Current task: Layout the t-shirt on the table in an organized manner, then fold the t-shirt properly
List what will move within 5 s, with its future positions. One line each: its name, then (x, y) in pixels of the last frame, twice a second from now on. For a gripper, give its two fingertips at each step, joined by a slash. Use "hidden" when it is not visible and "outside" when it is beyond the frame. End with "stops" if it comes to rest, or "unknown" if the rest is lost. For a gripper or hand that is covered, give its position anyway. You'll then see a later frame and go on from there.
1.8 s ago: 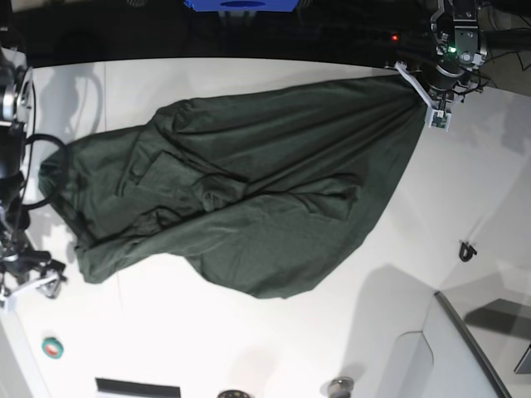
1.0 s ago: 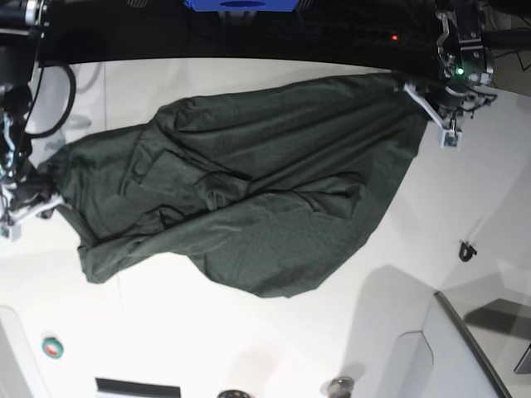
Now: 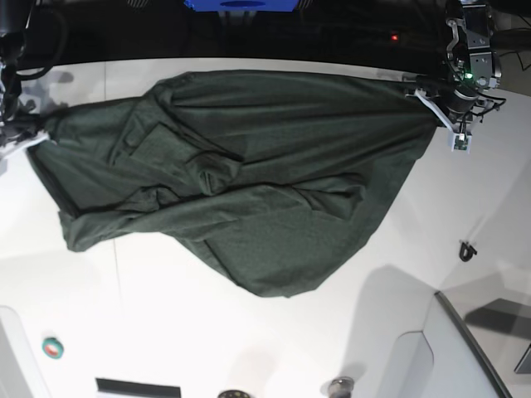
dark green t-shirt: (242, 165) (242, 164) (242, 163) (242, 163) (242, 163) (242, 163) (242, 163) (242, 163) (240, 166) (236, 169) (231, 173)
robot's left gripper: (438, 120)/(438, 120) (441, 120)/(441, 120) (466, 111)/(466, 111) (457, 110)/(457, 110) (454, 103)/(454, 103) (456, 103)/(456, 103) (457, 106)/(457, 106) (458, 101)/(458, 101) stops
robot's right gripper: (38, 152)/(37, 152) (184, 201)/(158, 212) (177, 212)/(154, 217) (152, 216)/(131, 213) (138, 253)/(137, 253) (179, 228)/(149, 225) (165, 204)/(141, 198) (154, 217)/(151, 216) (157, 219)/(150, 216) (148, 269)/(146, 269) (113, 309)/(95, 304)

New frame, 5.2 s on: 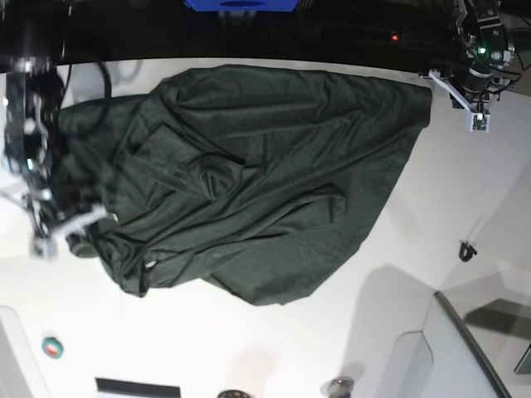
robot's left gripper: (458, 104)/(458, 104) (448, 113)/(448, 113) (461, 91)/(428, 92) (445, 98)/(415, 101) (435, 101)/(408, 107) (406, 104)/(405, 104) (412, 103)/(411, 103) (413, 106)/(412, 106) (419, 100)/(418, 100) (433, 100)/(432, 100) (442, 106)/(441, 106)
robot's right gripper: (97, 247)/(87, 244) (25, 134)/(20, 129) (69, 148)/(40, 133) (71, 135)/(48, 123) (69, 134)/(46, 122) (47, 133)/(30, 115) (54, 134)/(36, 119) (45, 139)/(29, 122) (45, 139)/(35, 127) (56, 133)/(55, 133) (46, 126)/(45, 126)

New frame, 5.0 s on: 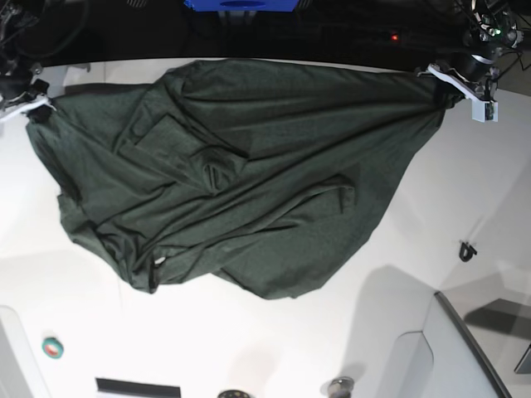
dark green t-shirt: (234, 167) (233, 163) (231, 160) (229, 159) (226, 163) stops
robot's left gripper: (442, 106)/(441, 106) (440, 101)/(439, 101) (437, 92)/(436, 92) (436, 97)/(436, 97) (418, 92)/(417, 92) (401, 89)/(400, 89) (402, 91)/(402, 91) (404, 91)/(403, 91) (404, 88)/(403, 88) (407, 70)/(406, 70) (411, 75)/(410, 74)
robot's right gripper: (46, 126)/(45, 126) (41, 122)/(40, 121) (36, 118)/(35, 118) (28, 140)/(27, 139) (20, 134)/(19, 133) (57, 136)/(40, 126) (139, 94)/(118, 91) (141, 85)/(121, 81) (132, 80)/(130, 80) (121, 72)/(119, 72) (119, 89)/(117, 89)

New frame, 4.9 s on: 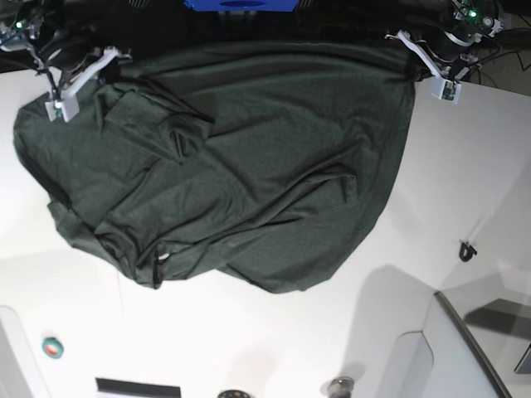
dark green t-shirt: (223, 158) (219, 178) stops
robot's left gripper: (411, 78)/(410, 77) (411, 118)/(410, 118) (404, 130)/(403, 129) (407, 138)/(397, 137) (414, 161)/(402, 159) (427, 92)/(403, 96) (403, 110)/(382, 113) (399, 120)/(398, 120) (394, 157)/(394, 157) (394, 168)/(375, 176) (451, 130)/(413, 136)
robot's right gripper: (119, 85)/(117, 85) (112, 134)/(110, 134) (109, 154)/(107, 154) (120, 167)/(95, 160) (105, 170)/(78, 165) (106, 170)/(78, 166) (104, 171)/(77, 167) (105, 171)/(77, 167) (105, 171)/(78, 167) (78, 152)/(54, 142) (40, 113)/(23, 99)

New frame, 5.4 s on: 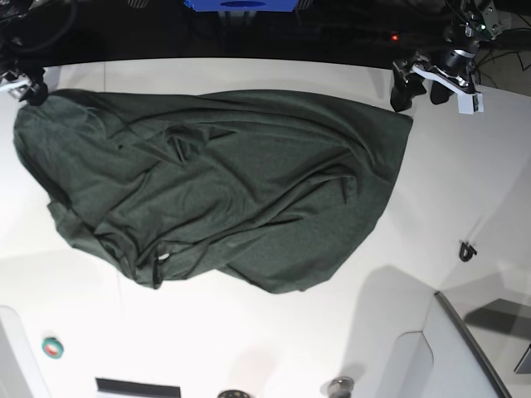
dark green t-shirt: (219, 179) (219, 179) (219, 179) (241, 170) (254, 160) (253, 157) (253, 157) (253, 157) (253, 157) (251, 157) (248, 157)
robot's left gripper: (433, 104)/(398, 110) (398, 136)/(366, 144) (378, 133)/(378, 133) (420, 115)/(419, 115) (423, 112)/(422, 112) (419, 112)/(418, 112) (421, 112)/(420, 112) stops
robot's right gripper: (40, 109)/(24, 95) (34, 112)/(18, 98) (36, 124)/(22, 107) (57, 137)/(50, 129) (58, 98)/(57, 97) (52, 130)/(33, 122) (127, 170)/(104, 175) (127, 175)/(107, 179) (89, 194)/(84, 195) (110, 191)/(90, 192) (73, 203)/(72, 203)

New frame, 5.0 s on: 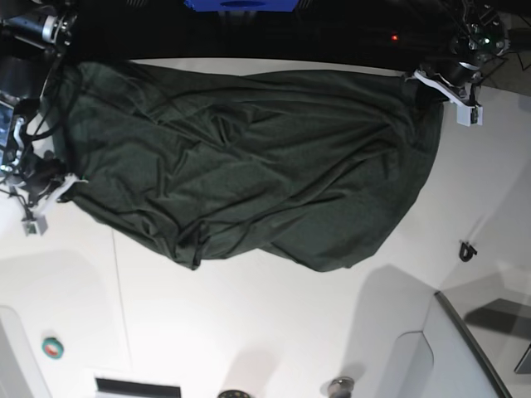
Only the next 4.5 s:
dark green t-shirt: (248, 157) (247, 157) (247, 157) (246, 157) (246, 157) (246, 157) (246, 158) (244, 157) (241, 157) (237, 158)
robot's left gripper: (422, 108)/(421, 108) (422, 109)/(421, 109) (465, 99)/(439, 103) (459, 157)/(430, 157) (415, 168)/(407, 167) (412, 155)/(404, 155) (416, 156)/(409, 156) (416, 157)/(409, 157) (420, 152)/(413, 152) (434, 144)/(427, 144)
robot's right gripper: (73, 203)/(72, 203) (59, 216)/(53, 214) (93, 244)/(70, 244) (120, 244)/(98, 249) (126, 240)/(104, 244) (110, 242)/(109, 242) (108, 257)/(91, 259) (127, 240)/(119, 241) (85, 262)/(84, 262) (66, 271)/(60, 270)

